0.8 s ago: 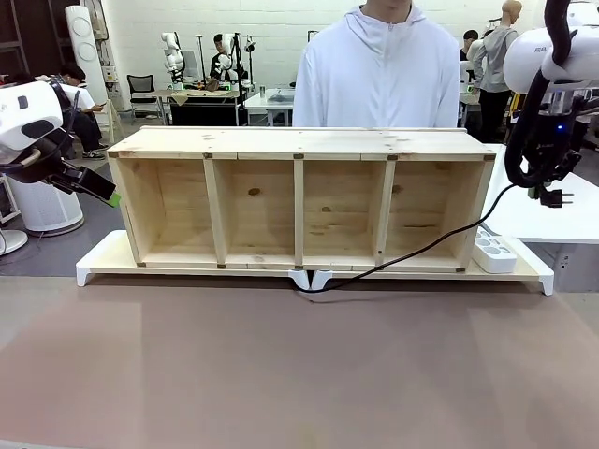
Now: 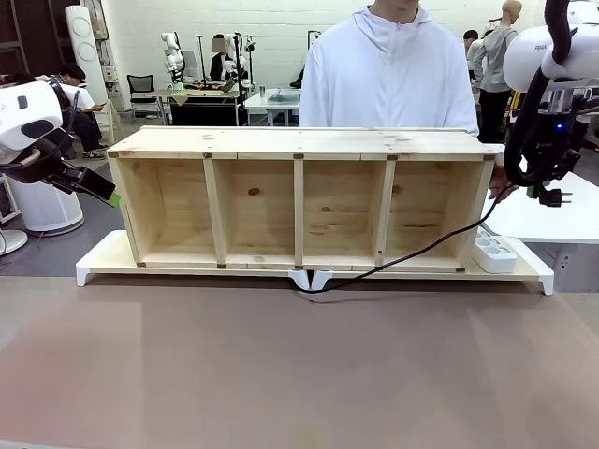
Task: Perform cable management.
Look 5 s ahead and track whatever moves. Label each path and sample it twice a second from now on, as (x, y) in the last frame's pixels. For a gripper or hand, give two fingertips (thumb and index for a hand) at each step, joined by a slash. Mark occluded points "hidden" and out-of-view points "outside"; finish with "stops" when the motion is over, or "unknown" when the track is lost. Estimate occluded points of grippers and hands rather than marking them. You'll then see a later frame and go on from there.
black power cable with plug: (440, 240) (440, 240) (440, 240) (441, 242) (442, 247) (444, 252) (446, 261) (447, 269) (446, 279) (434, 277) (444, 289)
human hand: (516, 186)/(502, 199) (516, 187)/(501, 198) (516, 188)/(499, 197) (515, 190)/(503, 198) (512, 193)/(514, 203) (510, 197)/(524, 208) (544, 195)/(543, 211) (578, 193)/(563, 215) (575, 202)/(571, 223) (556, 219)/(552, 234) (563, 230)/(565, 240)
robot's right gripper: (534, 197)/(531, 197) (534, 197)/(531, 197) (534, 197)/(531, 197) (543, 202)/(526, 202) (553, 197)/(515, 197) stops

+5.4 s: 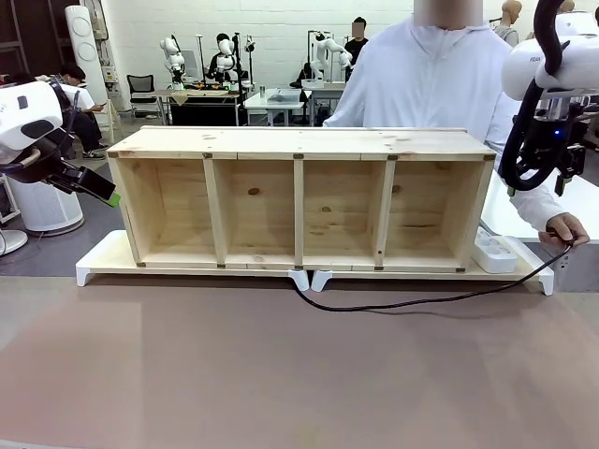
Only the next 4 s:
black power cable with plug: (451, 299) (482, 346) (444, 362) (450, 357) (454, 353) stops
human hand: (569, 239)/(575, 245) (594, 222)/(597, 233) (486, 210)/(492, 218) (484, 227)/(494, 224) (483, 233)/(490, 225) (480, 231)/(488, 225) (483, 228)/(490, 225) (486, 221)/(494, 222) (484, 206)/(491, 206)

